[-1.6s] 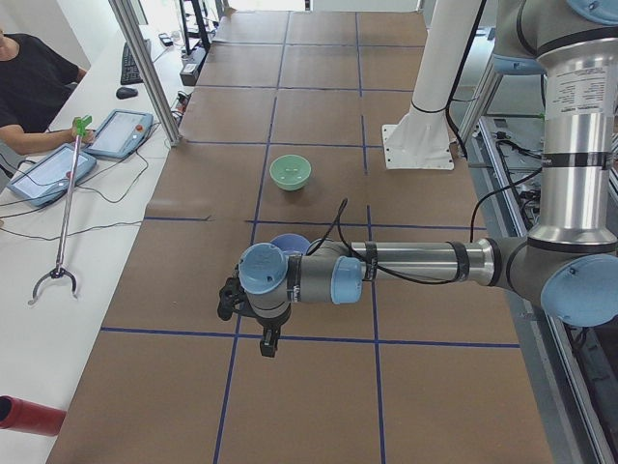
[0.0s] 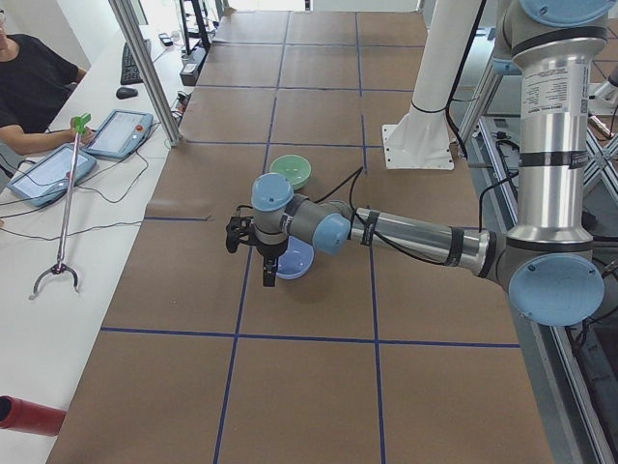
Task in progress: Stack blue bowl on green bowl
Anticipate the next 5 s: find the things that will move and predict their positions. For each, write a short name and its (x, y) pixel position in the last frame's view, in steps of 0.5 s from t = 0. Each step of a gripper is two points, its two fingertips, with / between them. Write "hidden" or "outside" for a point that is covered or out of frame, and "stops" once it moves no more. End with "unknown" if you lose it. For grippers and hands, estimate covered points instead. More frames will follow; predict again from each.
blue bowl: (290, 256) (290, 256) (290, 256) (288, 246) (283, 224) (278, 203) (281, 184) (284, 166) (287, 150) stops
robot gripper: (268, 286)/(270, 278) (277, 287)/(278, 280) (285, 288)/(286, 282) (286, 276)/(287, 271) (279, 250)/(280, 246) (272, 224)/(273, 220) (278, 205)/(279, 201) (285, 186)/(285, 183) (292, 169)/(292, 166) stops

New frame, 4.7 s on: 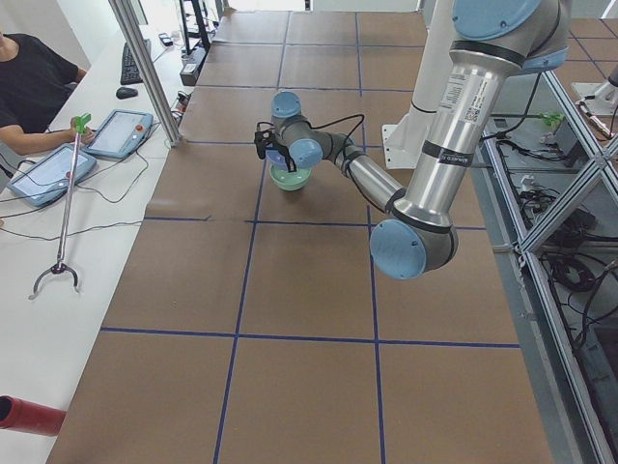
blue bowl: (287, 154) (287, 155) (288, 162) (290, 168) stops
robot gripper: (292, 172)/(292, 169) (292, 173)/(292, 170) (292, 175)/(292, 171) (289, 182)/(289, 177) (267, 217)/(268, 212) (245, 252)/(248, 247) (242, 298)/(245, 291) (266, 348)/(269, 341) (269, 355)/(271, 346) (272, 361)/(274, 352) (274, 363)/(275, 354)

